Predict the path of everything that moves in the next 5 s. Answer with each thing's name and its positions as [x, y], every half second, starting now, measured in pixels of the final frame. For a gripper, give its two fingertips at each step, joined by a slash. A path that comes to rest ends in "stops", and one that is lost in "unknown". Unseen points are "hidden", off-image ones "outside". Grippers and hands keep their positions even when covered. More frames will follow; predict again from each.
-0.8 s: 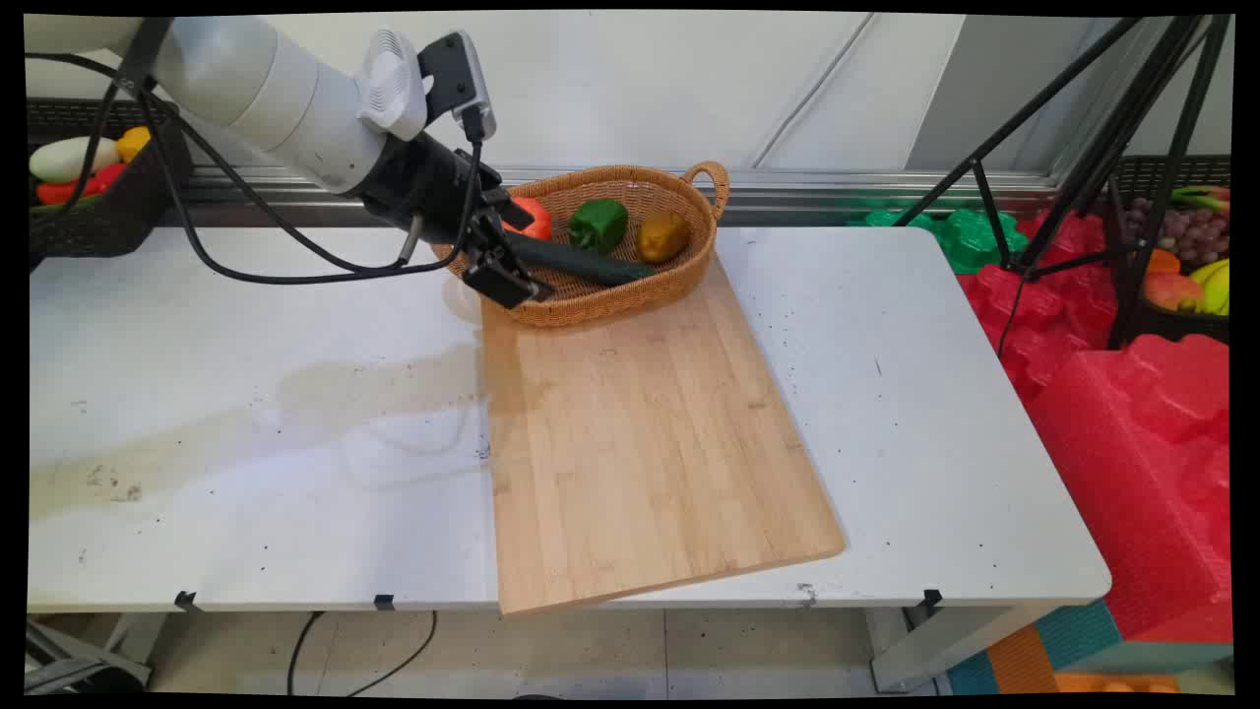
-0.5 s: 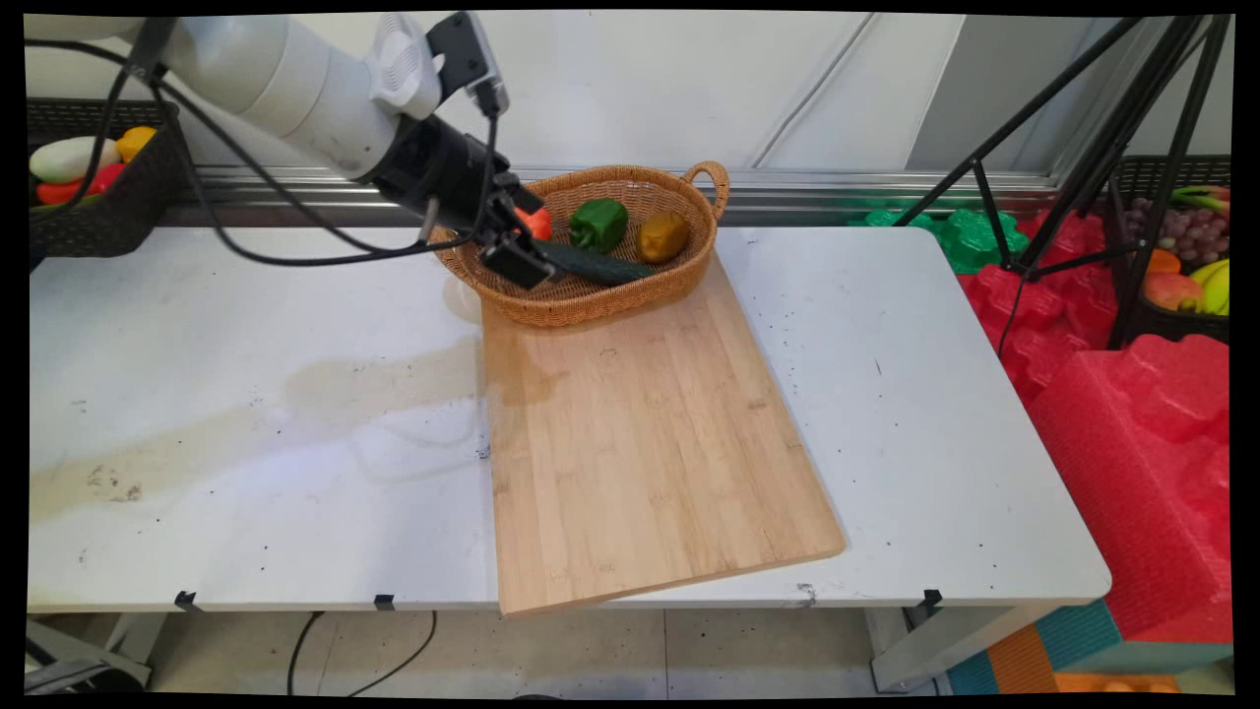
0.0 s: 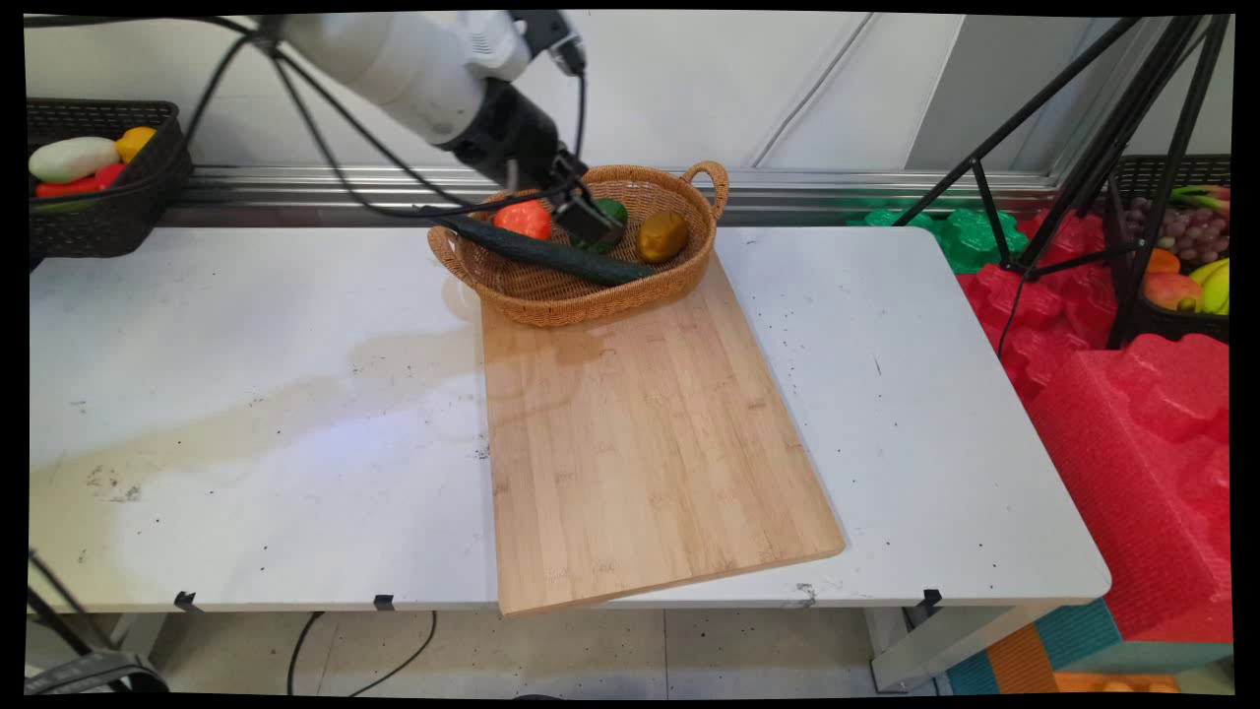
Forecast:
yellow-brown potato: [664, 238] [664, 238] [664, 238] [661, 238] [656, 240] [654, 237] [658, 217] [647, 237] [669, 315] [651, 400] [640, 435]
black robot gripper: [608, 230]/[585, 183] [647, 221]/[618, 185] [664, 236]/[640, 203] [677, 248]/[649, 219] [677, 250]/[646, 223] [674, 244]/[648, 223] [676, 225]/[653, 203] [664, 243]/[648, 218] [659, 343]/[658, 299] [626, 433]/[632, 382] [612, 468]/[621, 417]

